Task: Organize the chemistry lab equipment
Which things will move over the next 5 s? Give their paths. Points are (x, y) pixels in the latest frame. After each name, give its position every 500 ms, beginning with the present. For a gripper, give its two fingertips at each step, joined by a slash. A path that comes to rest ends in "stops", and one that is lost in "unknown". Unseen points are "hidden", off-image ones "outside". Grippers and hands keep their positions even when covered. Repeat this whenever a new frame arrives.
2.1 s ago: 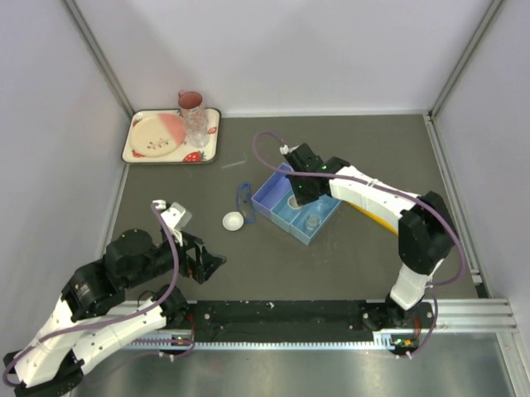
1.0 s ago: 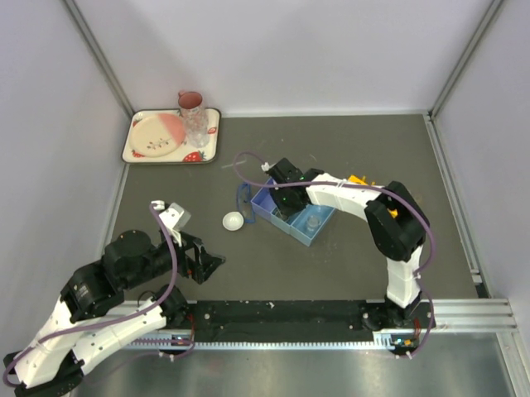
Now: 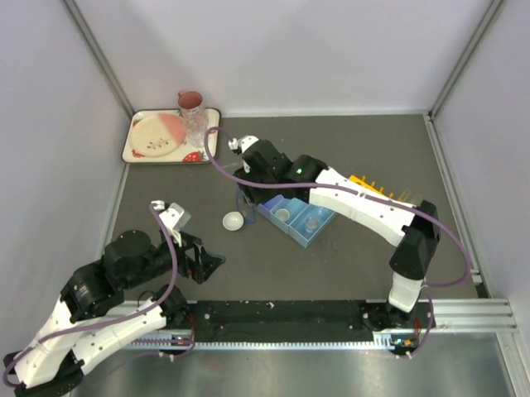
white evaporating dish: (233, 221) (233, 221) (233, 221) (232, 221) (231, 223) (230, 225) (241, 221) (279, 202) (300, 197) stops
robot's right gripper: (247, 199)/(259, 192) (234, 223)/(245, 220) (234, 229)/(245, 227) (236, 226)/(247, 225) (240, 223)/(244, 223) (242, 223)/(242, 223) (241, 219)/(241, 219) (285, 196)/(285, 196) (315, 193)/(315, 193) stops

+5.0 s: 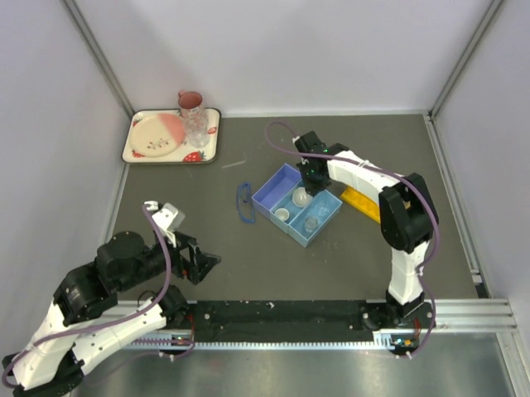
robot's left gripper: (196, 240)/(220, 257) (196, 240)/(220, 257) (196, 240)/(220, 257) (197, 237)/(221, 253) (220, 211)/(248, 225) (236, 171)/(260, 185) (232, 152)/(251, 163) (229, 151)/(246, 160) (231, 161)/(244, 168) (233, 164)/(240, 167) (233, 165)/(241, 169)
robot's right gripper: (313, 193)/(313, 193) (308, 191)/(316, 189) (295, 166)/(307, 162) (248, 141)/(262, 138) (257, 159)/(272, 156) (314, 144)/(335, 141) (309, 187)/(327, 183) (301, 192)/(319, 187) (298, 193)/(315, 189) stops

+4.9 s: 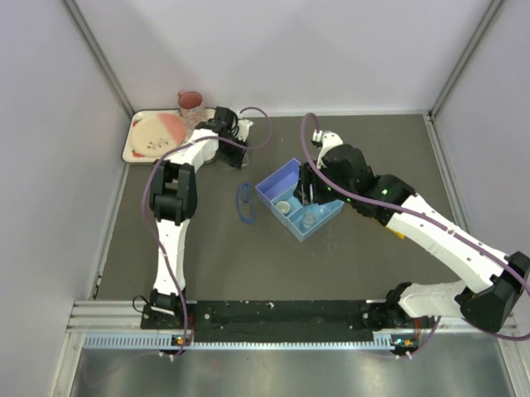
clear glass test tube: (235, 166) (236, 169) (236, 171) (235, 171) (234, 165) (254, 164) (274, 169) (278, 176) hidden hidden hidden
robot's left gripper: (233, 165)/(239, 168) (229, 168)/(241, 172) (231, 170)/(237, 172) (234, 172)/(234, 172) (233, 172)/(233, 172) (249, 155)/(249, 155) (274, 167)/(274, 167) (279, 179)/(279, 179) (284, 187)/(284, 187) (281, 189)/(284, 193) (284, 169)/(291, 176)
robot's right gripper: (295, 192)/(312, 188) (296, 192)/(312, 187) (296, 191)/(313, 187) (297, 190)/(314, 186) (297, 191)/(314, 186) (298, 190)/(315, 186) (313, 188)/(331, 183) (319, 193)/(337, 188) (320, 197)/(338, 192) stops

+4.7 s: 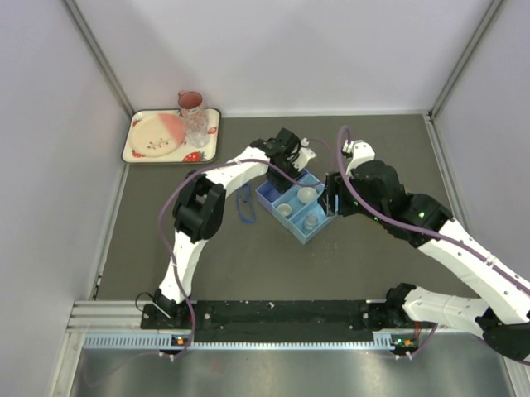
blue safety glasses: (245, 203) (245, 203) (245, 203) (245, 203) (245, 203) (244, 203) (240, 193) (244, 183) (258, 180) (272, 178) (279, 180)
robot's left gripper: (281, 188)/(286, 193) (274, 145)/(284, 152) (231, 183)/(246, 187) (231, 198)/(245, 199) (236, 204)/(250, 205) (238, 206)/(239, 206) (232, 204)/(232, 204) (227, 171)/(227, 171) (246, 163)/(246, 163) (265, 172)/(265, 172) (270, 175)/(270, 175)
robot's right gripper: (320, 198)/(338, 194) (319, 200)/(338, 196) (323, 206)/(341, 201) (331, 209)/(349, 205) (333, 214)/(351, 210) (333, 215)/(351, 211) (333, 215)/(350, 211) (330, 216)/(348, 212) (334, 221)/(356, 214) (336, 228)/(359, 220) (337, 229)/(359, 222)

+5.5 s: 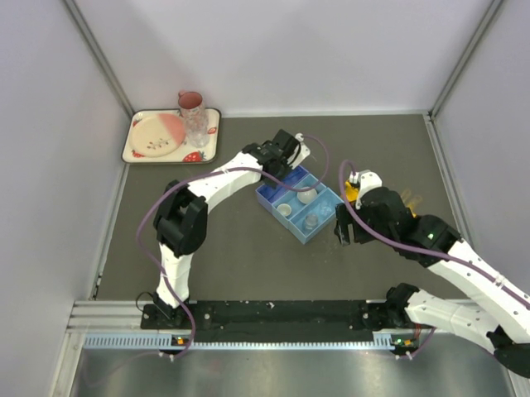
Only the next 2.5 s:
robot's left gripper: (268, 180)/(268, 180) (268, 188)/(268, 188) (270, 183)/(274, 188) (262, 158)/(283, 176) (227, 161)/(257, 173) (192, 186)/(225, 192)
robot's right gripper: (336, 229)/(359, 222) (336, 232)/(359, 224) (336, 233)/(359, 225) (335, 232)/(359, 224) (334, 208)/(366, 200) (362, 184)/(400, 182)

